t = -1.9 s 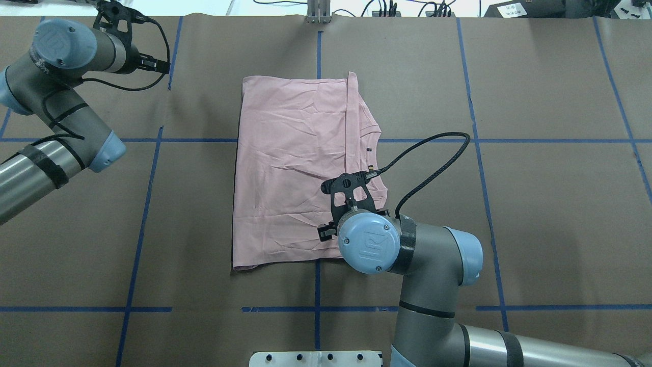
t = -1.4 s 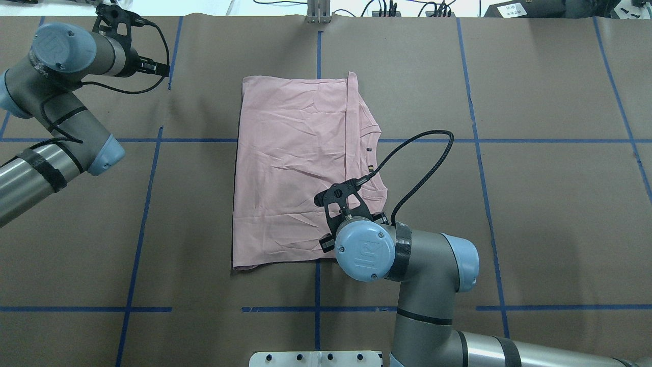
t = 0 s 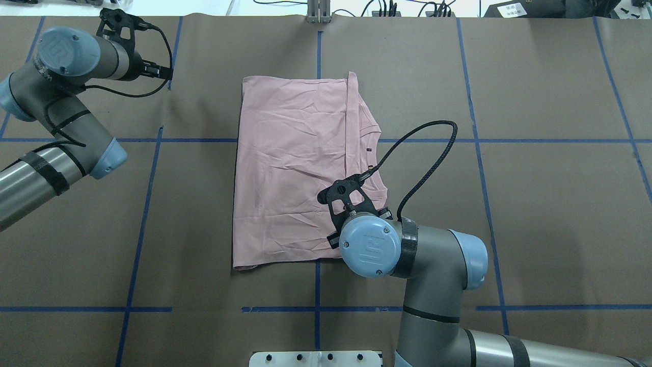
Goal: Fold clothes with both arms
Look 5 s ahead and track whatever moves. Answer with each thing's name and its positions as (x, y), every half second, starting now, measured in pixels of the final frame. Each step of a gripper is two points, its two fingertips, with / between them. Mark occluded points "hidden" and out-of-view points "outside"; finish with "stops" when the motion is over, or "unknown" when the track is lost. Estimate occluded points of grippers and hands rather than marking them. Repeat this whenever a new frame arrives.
robot's right gripper: (352, 226)/(361, 222) (352, 237)/(363, 232) (361, 235)/(364, 234) (374, 234)/(375, 234) (392, 240)/(393, 239) (372, 241)/(402, 228) (364, 216)/(391, 204) (371, 217)/(388, 209) (373, 216)/(382, 212) (378, 214)/(378, 214) (396, 217)/(397, 217)

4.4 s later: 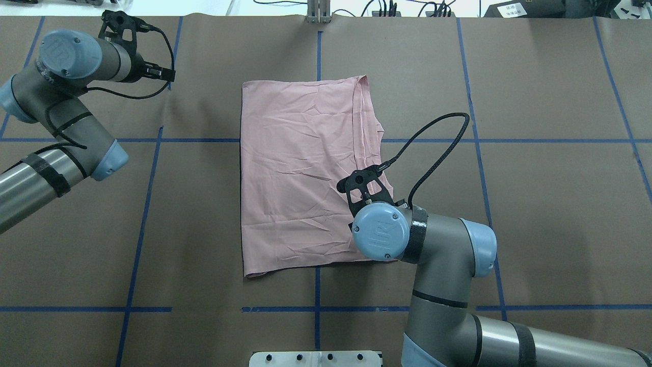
robot's left gripper: (138, 66)/(171, 75) (138, 66)/(172, 75) (139, 65)/(173, 75) (159, 77)/(192, 82) (188, 146)/(220, 141) (212, 230)/(239, 216) (241, 260)/(260, 249) (244, 264)/(263, 254) (247, 270)/(265, 260) (250, 271)/(264, 264) (257, 267)/(258, 267)
robot's right gripper: (377, 214)/(378, 214) (392, 215)/(393, 215) (387, 225)/(406, 217) (367, 218)/(406, 209) (361, 207)/(401, 210) (367, 199)/(406, 204) stops

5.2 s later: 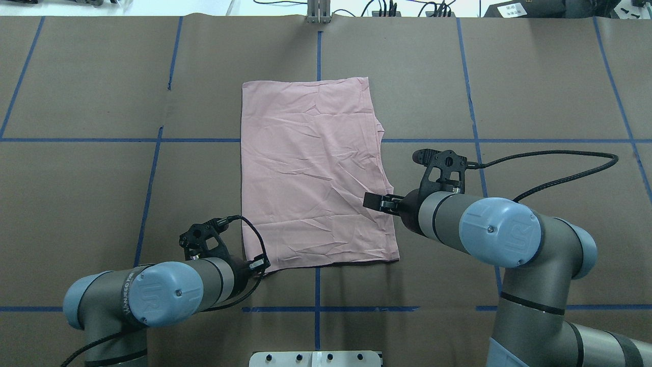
pink shirt: (315, 175) (315, 175) (315, 175) (315, 175) (315, 175) (315, 175) (315, 176) (315, 176) (316, 177) (316, 183) (317, 207)
robot's left gripper: (259, 266)/(260, 266) (262, 265)/(262, 265) (263, 266)/(264, 265) (264, 266)/(264, 266) (264, 266)/(264, 266) (264, 266)/(264, 266) (264, 266)/(264, 266) (264, 266)/(265, 266) (264, 266)/(265, 266) (266, 265)/(266, 265) (247, 282)/(247, 282)
robot's right gripper: (367, 202)/(403, 212) (360, 228)/(389, 242) (365, 239)/(390, 252) (359, 241)/(383, 253) (361, 245)/(379, 254) (363, 246)/(378, 254) (362, 245)/(377, 253) (363, 245)/(377, 252) (369, 248)/(370, 248) (369, 245)/(370, 246) (384, 258)/(385, 258)

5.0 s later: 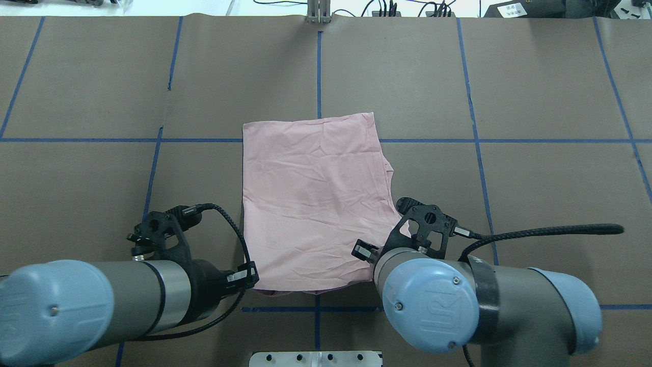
pink shirt: (318, 206) (315, 215) (315, 200) (313, 191) stops
robot's left gripper: (250, 280)/(251, 280) (247, 269)/(247, 269) (245, 207)/(246, 207) (240, 158)/(241, 158) (247, 149)/(248, 149) (240, 147)/(250, 146) (207, 140)/(244, 142) (206, 140)/(244, 142) (207, 140)/(245, 143) (208, 142)/(245, 144) (220, 149)/(255, 146)
robot's right gripper: (382, 257)/(383, 257) (384, 251)/(385, 251) (357, 200)/(358, 200) (351, 169)/(351, 169) (349, 162)/(350, 162) (346, 159)/(356, 162) (318, 166)/(353, 171) (321, 182)/(357, 181) (358, 146)/(392, 142) (383, 113)/(417, 105) (366, 112)/(401, 106)

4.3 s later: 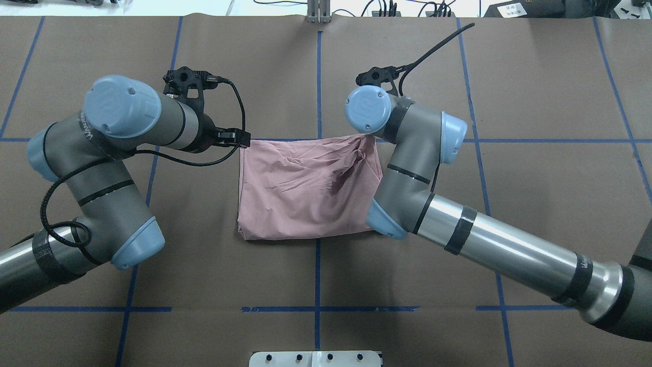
pink shirt: (313, 189) (313, 189) (313, 189) (313, 189) (313, 189) (313, 189) (313, 189) (313, 189) (311, 188) (306, 185) (300, 182)
robot's left gripper: (208, 141)/(245, 143) (211, 145)/(248, 146) (236, 152)/(257, 148) (245, 153)/(262, 149) (251, 154)/(263, 152) (256, 156)/(261, 156) (255, 155)/(255, 154) (245, 154)/(254, 154) (242, 154)/(253, 154) (248, 154)/(248, 154) (232, 143)/(232, 143)
robot's right gripper: (380, 124)/(414, 116) (371, 112)/(406, 105) (366, 113)/(401, 107) stops

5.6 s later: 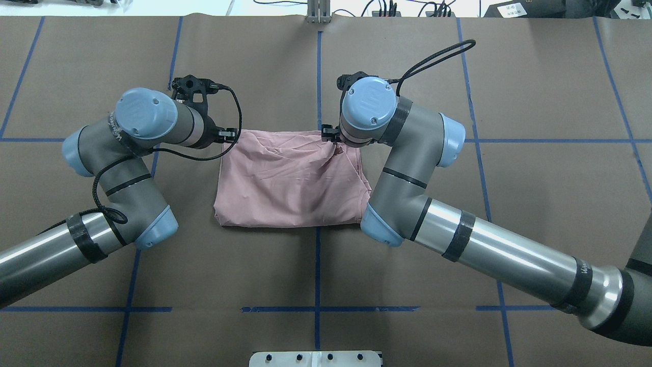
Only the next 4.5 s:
robot's left gripper: (216, 138)/(233, 139) (206, 137)/(240, 139) (206, 137)/(240, 138) (206, 136)/(240, 138) (202, 137)/(236, 139) (155, 126)/(194, 135) (38, 83)/(83, 104) outside/(10, 126) outside outside
robot's right gripper: (334, 140)/(366, 141) (326, 153)/(347, 155) (334, 151)/(335, 151) (343, 144)/(343, 144) (338, 129)/(357, 131) (401, 109)/(442, 105) (536, 108)/(581, 93) (638, 131)/outside outside outside

